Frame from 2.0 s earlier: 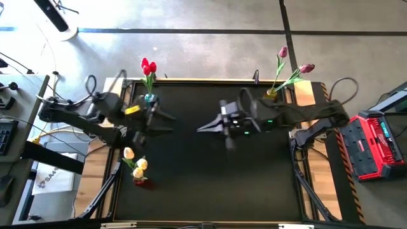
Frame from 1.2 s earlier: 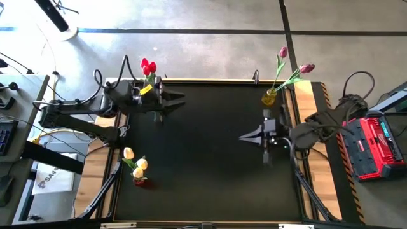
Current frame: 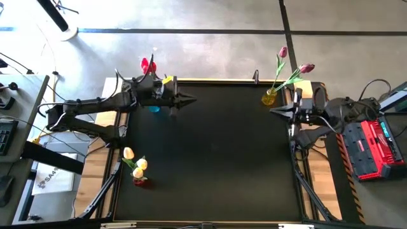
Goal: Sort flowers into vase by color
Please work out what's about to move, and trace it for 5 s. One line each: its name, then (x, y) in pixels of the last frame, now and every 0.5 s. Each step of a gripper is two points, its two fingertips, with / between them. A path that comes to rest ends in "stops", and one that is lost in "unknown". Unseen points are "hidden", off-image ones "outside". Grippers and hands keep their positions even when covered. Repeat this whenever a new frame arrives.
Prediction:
left gripper: (196, 98)/(196, 100) (190, 102)/(190, 104) (185, 105)/(185, 107) (177, 107)/(177, 109) (167, 112)/(167, 113) (162, 117)/(162, 119) (157, 121)/(157, 123) (155, 123)/(155, 125) (155, 124)/(155, 125) (157, 125)/(157, 126) (160, 127)/(160, 128)
right gripper: (269, 111)/(269, 109) (263, 120)/(263, 118) (257, 126)/(257, 124) (263, 123)/(263, 121) (266, 122)/(266, 121) (261, 126)/(261, 125) (260, 128)/(260, 126) (260, 129)/(260, 127) (258, 131)/(258, 129) stops

